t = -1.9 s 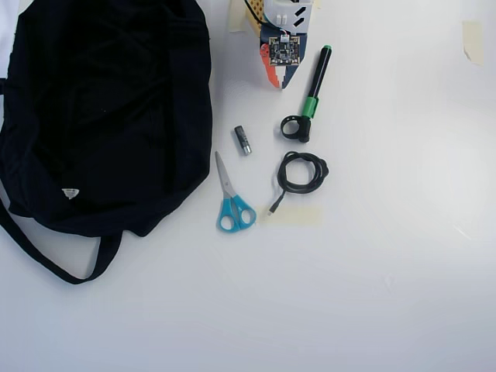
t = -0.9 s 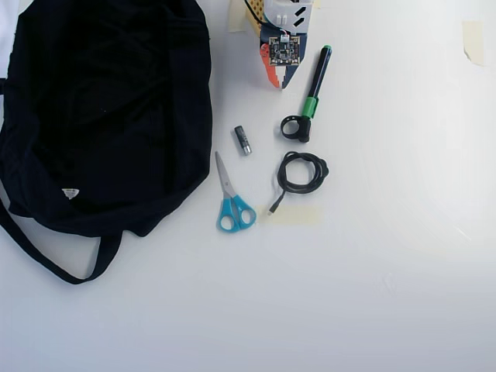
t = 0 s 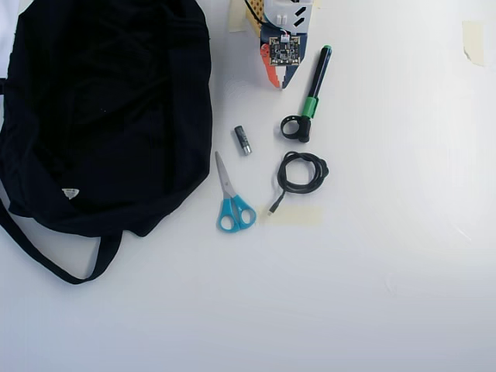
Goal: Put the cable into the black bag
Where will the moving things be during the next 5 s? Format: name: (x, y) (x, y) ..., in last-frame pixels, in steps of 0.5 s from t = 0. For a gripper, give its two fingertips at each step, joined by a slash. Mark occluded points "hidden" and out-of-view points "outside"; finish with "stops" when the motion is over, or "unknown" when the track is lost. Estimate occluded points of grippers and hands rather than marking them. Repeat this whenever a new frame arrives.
gripper: (285, 90)/(285, 90) (289, 108)/(289, 108) (315, 135)/(315, 135) (319, 190)/(319, 190) (308, 221)/(308, 221) (300, 218)/(300, 218) (301, 181)/(301, 181) (312, 134)/(311, 134) (318, 132)/(318, 132) (316, 132)/(316, 132) (314, 142)/(314, 143)

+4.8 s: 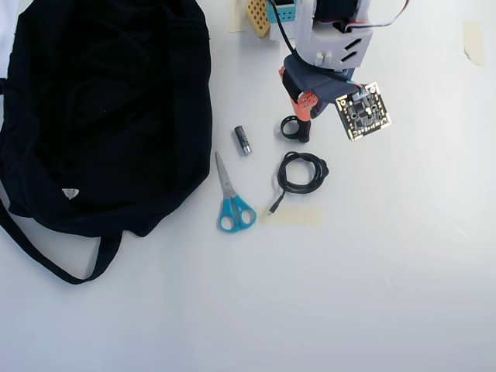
gripper: (314, 132)/(314, 133) (306, 160)/(306, 160) (305, 176)/(304, 176) (303, 177)/(303, 177) (300, 178)/(283, 195) (303, 178)/(283, 196) (302, 176)/(282, 194) (302, 178)/(283, 197) (302, 185)/(283, 203) (302, 185)/(283, 203) (302, 186)/(293, 194)

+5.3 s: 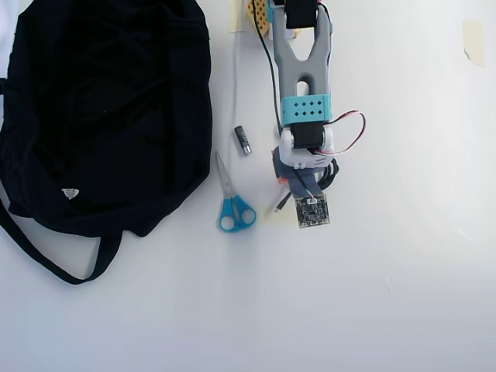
coiled black cable: (311, 174) (316, 184) (321, 193) (299, 177) (277, 161) (256, 145) (208, 115) (160, 84) (131, 66) stops
gripper: (302, 186)/(300, 187) (304, 194)/(303, 194) (310, 205)/(310, 206) (306, 192)/(305, 192) (293, 185)/(292, 186) (244, 153)/(242, 153) (189, 105)/(188, 105) (108, 42)/(107, 41) (124, 40)/(100, 16) (252, 94)/(252, 94) (279, 95)/(279, 95)

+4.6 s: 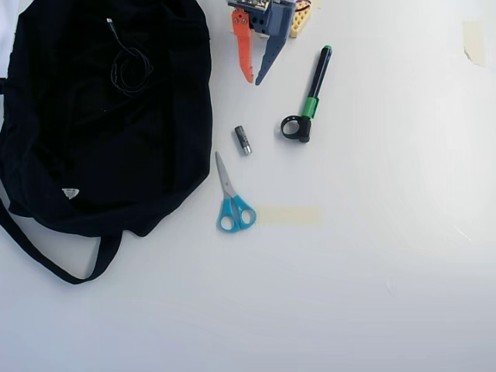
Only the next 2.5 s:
gripper: (255, 92)/(255, 92) (280, 96)/(280, 96) (280, 91)/(280, 91) stops

